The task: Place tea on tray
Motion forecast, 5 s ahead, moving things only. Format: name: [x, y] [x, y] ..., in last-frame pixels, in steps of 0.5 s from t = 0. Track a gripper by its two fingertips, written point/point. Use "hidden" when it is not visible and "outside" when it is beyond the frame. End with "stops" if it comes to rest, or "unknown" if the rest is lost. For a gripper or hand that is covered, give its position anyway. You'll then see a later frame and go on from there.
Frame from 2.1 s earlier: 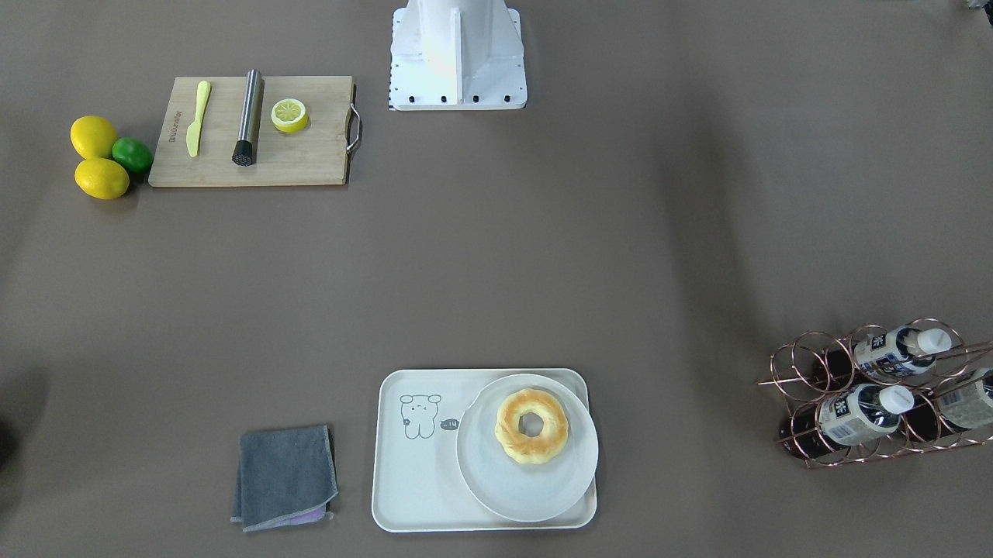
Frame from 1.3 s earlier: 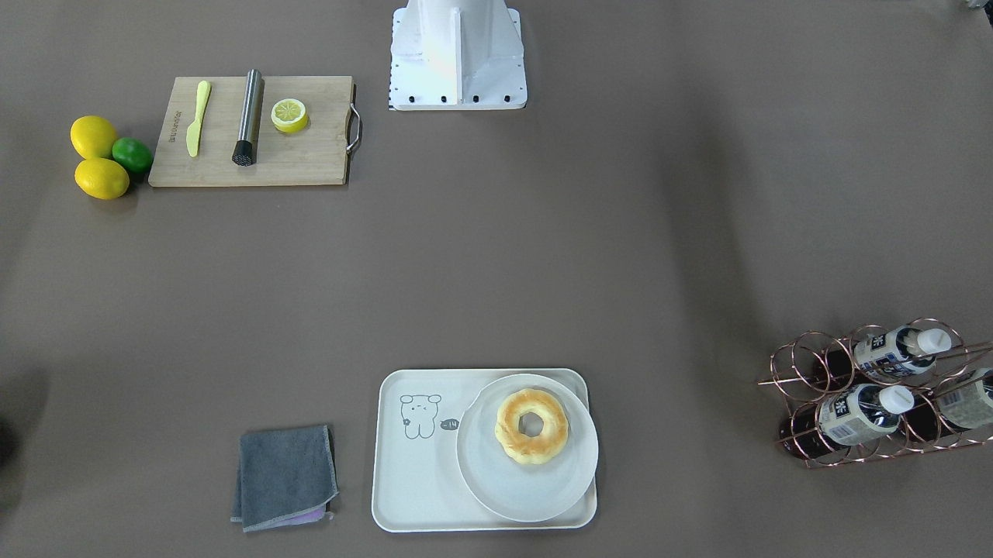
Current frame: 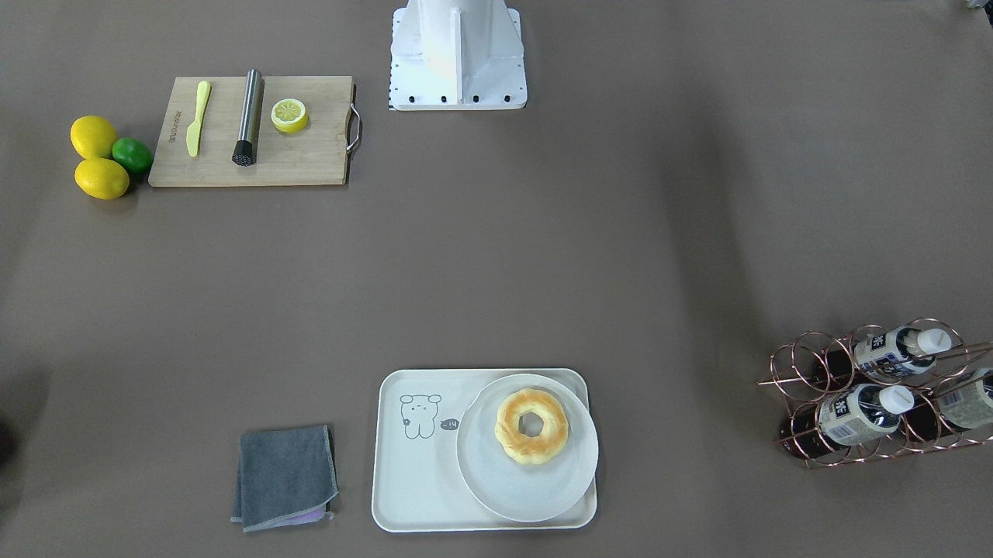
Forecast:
robot's left gripper: outside outside outside outside outside outside outside/[969, 211] [991, 265]/[920, 245] [975, 277]/[903, 265] [978, 286]/[903, 276] outside/[923, 303]

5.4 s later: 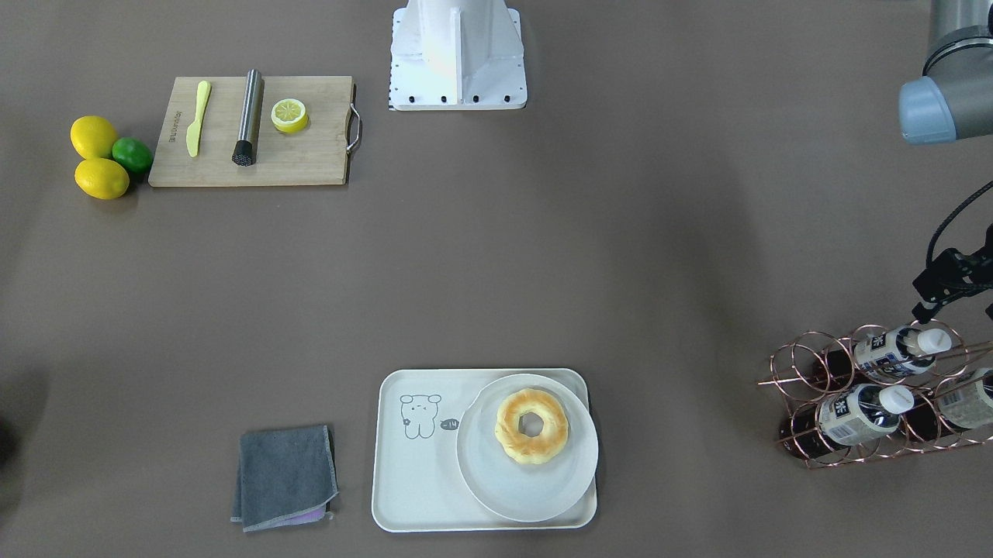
dark tea bottle with white cap: [878, 357] [878, 357] [878, 357] [878, 357] [878, 357] [878, 357] [884, 353] [901, 342] [917, 325] [934, 301] [814, 257]
robot's left gripper: [990, 319]/[920, 318] [975, 323]/[908, 325] [961, 332]/[902, 334] [962, 338]/[903, 339] [961, 352]/[904, 351] [957, 348]/[907, 348] [947, 349]/[919, 348] [962, 340]/[938, 339] outside/[989, 295] outside [923, 224]/[894, 226]

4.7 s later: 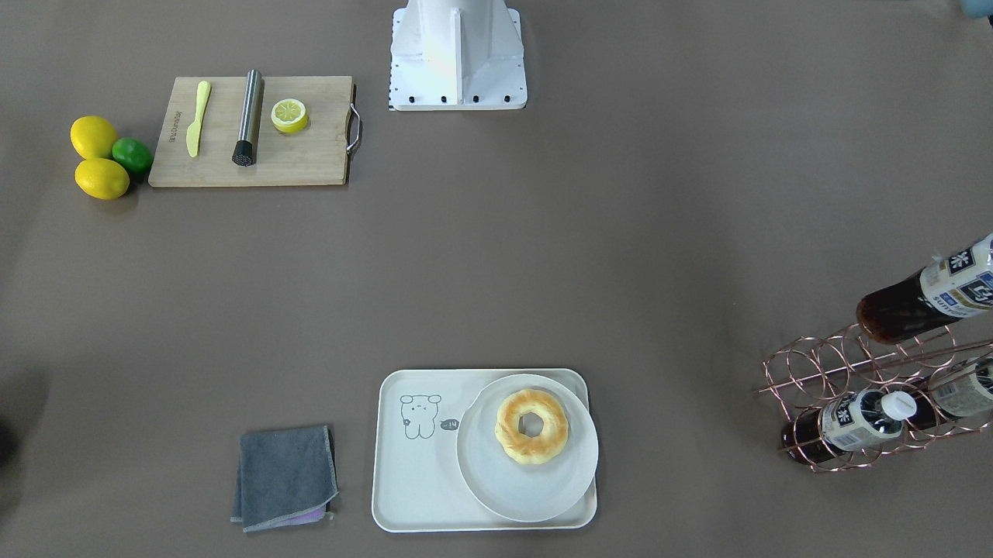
dark tea bottle with white cap: [940, 291] [732, 235] [598, 203] [510, 193] [481, 193] [464, 195] [466, 201] [467, 208] stops
robot's left gripper: outside [807, 203]/[779, 205] [629, 168]/[603, 171] [517, 153]/[493, 156] [486, 149]/[464, 152] [479, 168]/[456, 171] [484, 177]/[461, 180] [500, 163]/[437, 168] [556, 168]/[490, 170] [664, 181]/[598, 182] [760, 205]/[693, 216]

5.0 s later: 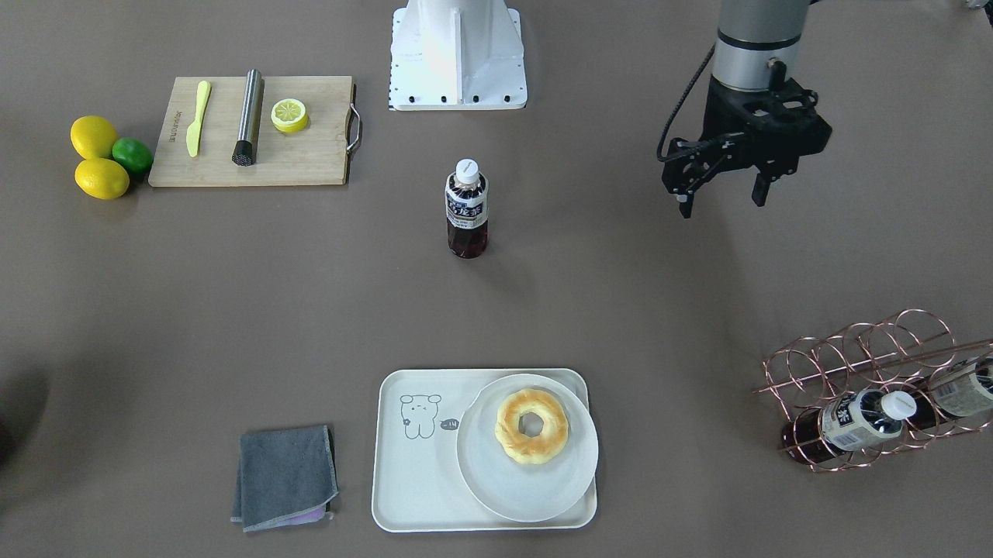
robot's left gripper: [754, 203]/[686, 212] [833, 225]/[762, 235] [951, 240]/[874, 243] outside/[948, 236] outside/[972, 233] outside outside outside stops
robot's right gripper: outside [17, 122]/outside [119, 134]/[53, 131] [254, 126]/[190, 122] [347, 108]/[280, 103] [425, 106]/[358, 102] [460, 128]/[393, 126] [478, 148]/[412, 148] [499, 168]/[435, 168] [495, 176]/[432, 176] [485, 179]/[436, 178]

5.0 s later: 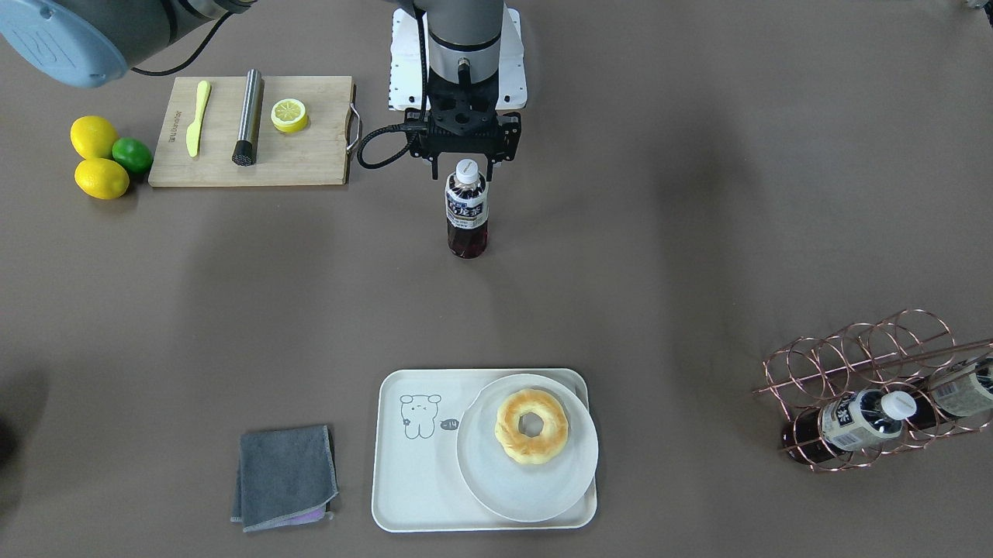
dark tea bottle with white cap: [467, 209] [465, 210] [456, 212] [415, 275] [395, 341] [400, 398] [403, 423] [406, 431] stops
robot's right gripper: [485, 179]/[435, 177] [474, 179]/[451, 178] [466, 175]/[441, 174] [406, 232]/[378, 230] [392, 322]/[364, 320] [392, 374]/[362, 373] [407, 416]/[377, 415] [410, 426]/[382, 426] [425, 419]/[381, 421] [449, 388]/[364, 391] [335, 299]/[253, 303]

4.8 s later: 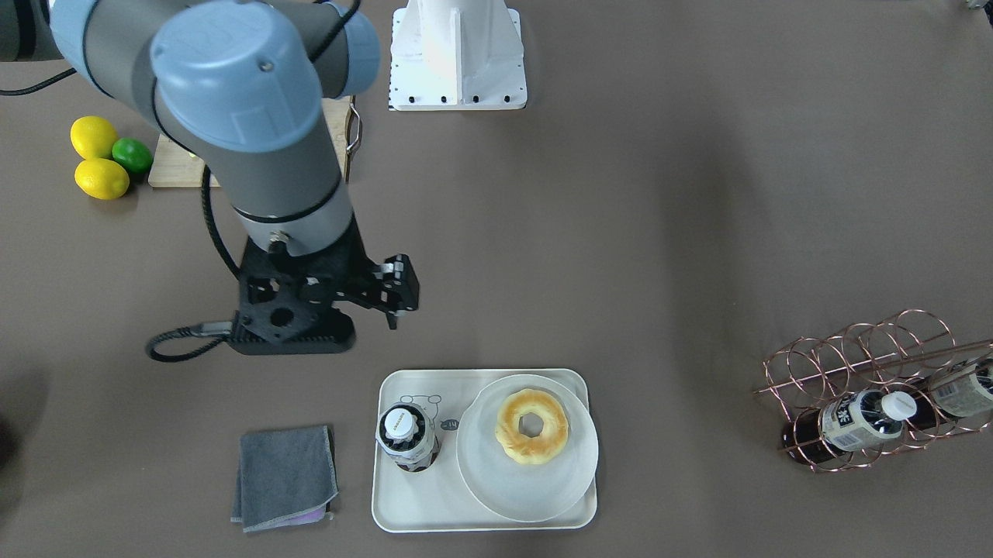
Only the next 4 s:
robot's right gripper: [393, 326]/[308, 328] [209, 272]/[122, 277] outside outside outside outside stops

